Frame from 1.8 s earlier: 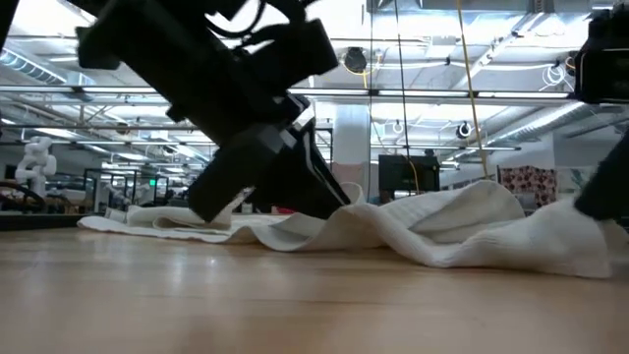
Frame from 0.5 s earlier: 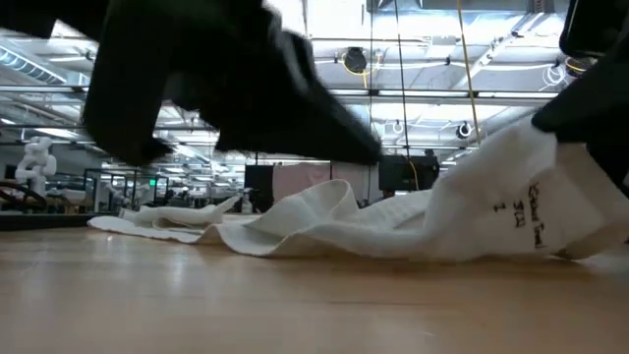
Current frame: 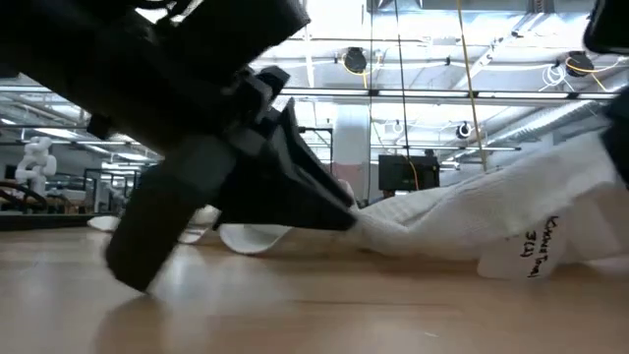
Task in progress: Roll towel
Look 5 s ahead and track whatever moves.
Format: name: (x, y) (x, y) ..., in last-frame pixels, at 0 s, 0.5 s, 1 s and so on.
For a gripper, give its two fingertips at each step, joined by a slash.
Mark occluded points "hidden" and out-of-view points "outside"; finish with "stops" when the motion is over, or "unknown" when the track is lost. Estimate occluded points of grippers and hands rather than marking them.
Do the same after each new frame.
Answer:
white towel: (413, 218) (413, 238) (413, 238) (413, 239) (413, 240) (413, 240) (413, 240) (413, 234) (415, 217) (417, 201) (418, 192)
robot's left gripper: (346, 204)/(346, 220) (317, 177)/(316, 183) (323, 143)/(323, 147) (365, 161)/(361, 177) (346, 208)/(337, 227) (358, 145)/(341, 165) (353, 179)/(333, 196) (361, 194)/(360, 195) (403, 68)/(403, 69) (415, 61)/(415, 61) (413, 67)/(413, 67)
robot's right gripper: outside/(615, 152) outside (566, 296)/(566, 296) (556, 170)/(554, 171) (519, 195)/(518, 195) (513, 206)/(511, 206) (518, 210)/(517, 210) (513, 203)/(511, 203) (486, 107)/(482, 110) (549, 77)/(519, 87) (522, 63)/(498, 74)

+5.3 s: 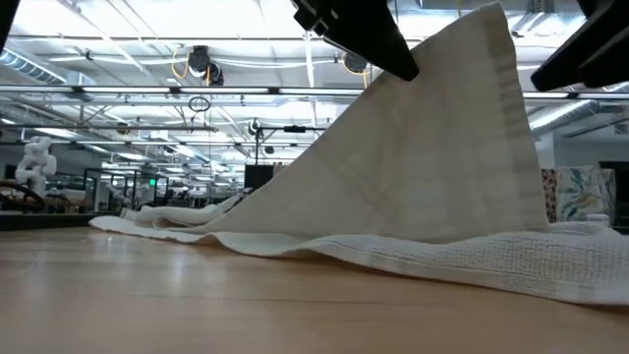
white towel: (418, 192) (420, 192) (424, 193) (452, 205) (457, 209) (457, 210) (457, 210) (442, 221) (393, 230) (344, 225) (345, 203)
robot's left gripper: (411, 72)/(411, 72) (413, 70)/(413, 70) (414, 63)/(416, 63) (276, 130)/(277, 143) (244, 208)/(258, 214) (225, 183)/(243, 191) (229, 196)/(251, 201) (206, 193)/(208, 194) (151, 140)/(151, 140) (160, 120)/(160, 121) (213, 57)/(213, 58)
robot's right gripper: (579, 82)/(535, 88) (477, 53)/(468, 58) (487, 65)/(487, 65) (593, 106)/(593, 106) (625, 114)/(625, 114) outside outside outside outside outside outside

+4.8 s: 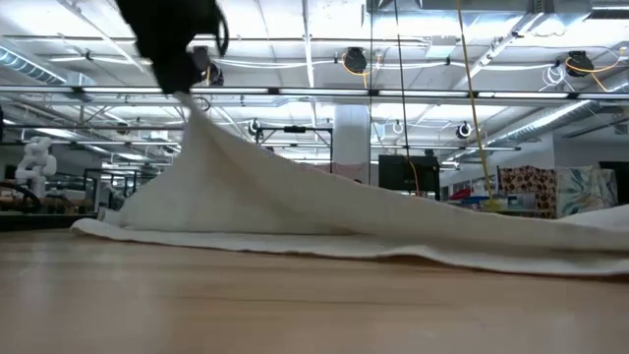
white towel: (329, 214) (369, 185) (362, 203) (368, 229) (374, 242) (374, 242) (374, 242) (374, 240) (372, 241) stops
robot's left gripper: (185, 90)/(186, 90) (200, 80)/(200, 81) (172, 106)/(172, 107) (118, 144)/(118, 144) (100, 158)/(97, 164) (75, 165)/(66, 174) (71, 211)/(56, 237) (108, 172)/(103, 200) (85, 161)/(79, 186) (100, 132)/(93, 150) (84, 184)/(82, 198)

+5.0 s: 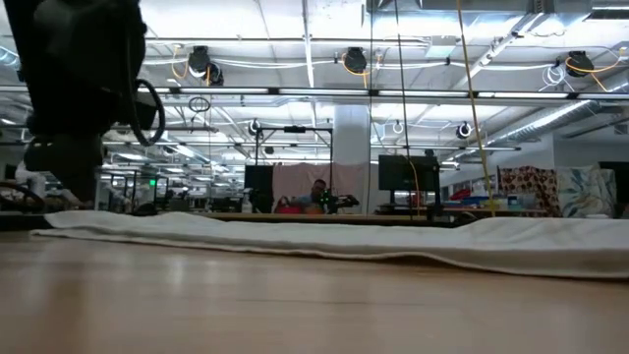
white towel: (369, 242) (369, 242) (369, 242) (366, 242) (358, 241) (345, 242) (339, 243) (339, 245) (343, 246) (393, 224) (393, 245)
robot's left gripper: (84, 184)/(82, 198) (58, 191)/(64, 207) (64, 200)/(70, 215) (46, 222)/(49, 232) (63, 189)/(63, 189) (53, 161)/(53, 161) (60, 144)/(60, 143) (92, 146)/(93, 140) (149, 234)/(158, 240) (138, 220)/(142, 233) (155, 184)/(160, 192)

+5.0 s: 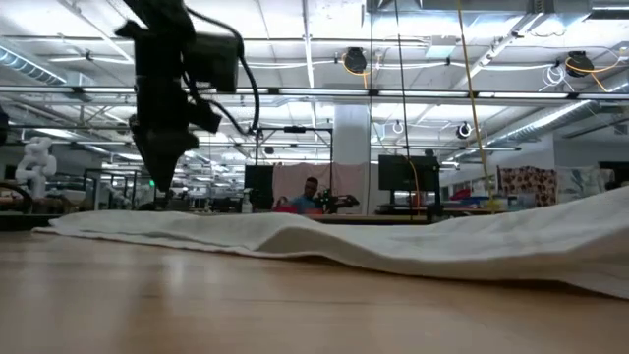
white towel: (393, 245) (403, 250) (421, 260) (428, 264) (428, 264) (423, 267) (403, 273) (403, 273) (403, 273) (428, 262) (436, 258)
robot's left gripper: (155, 184)/(160, 192) (122, 224)/(121, 232) (121, 220)/(127, 233) (166, 187)/(174, 189) (197, 223)/(197, 227) (169, 240)/(163, 253) (223, 184)/(228, 181) (246, 204)/(253, 203) (239, 246)/(246, 251) (236, 248)/(244, 254) (244, 238)/(253, 244)
robot's right gripper: outside outside outside (557, 198)/(527, 190) outside outside (624, 188)/(579, 175) (608, 229)/(565, 212) (569, 227)/(566, 225) outside outside

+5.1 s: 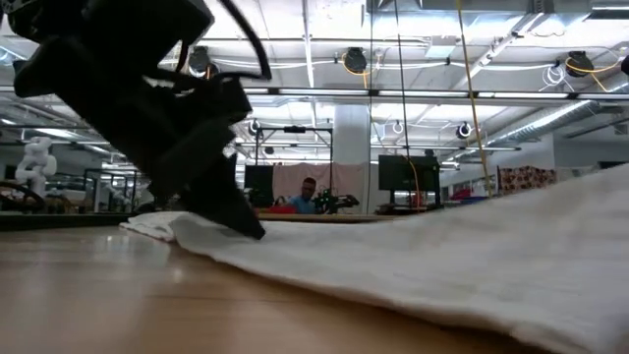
white towel: (437, 258) (418, 267) (415, 268) (413, 269) (380, 276) (374, 277) (374, 277) (371, 277) (366, 277) (337, 269) (297, 255)
robot's left gripper: (252, 229)/(262, 233) (238, 206)/(249, 202) (231, 185)/(247, 185) (228, 206)/(234, 211) (258, 228)/(262, 229) (249, 183)/(254, 182) (177, 186)/(194, 188) (161, 212)/(180, 214) (171, 225)/(186, 227) (214, 210)/(215, 211) (259, 152)/(259, 153)
robot's right gripper: outside outside (452, 181)/(451, 181) (371, 274)/(371, 274) (385, 282)/(385, 282) (366, 181)/(366, 181) (368, 88)/(371, 93) (370, 101)/(373, 105) (371, 103)/(373, 106) (379, 114)/(380, 117) (382, 125)/(384, 126)

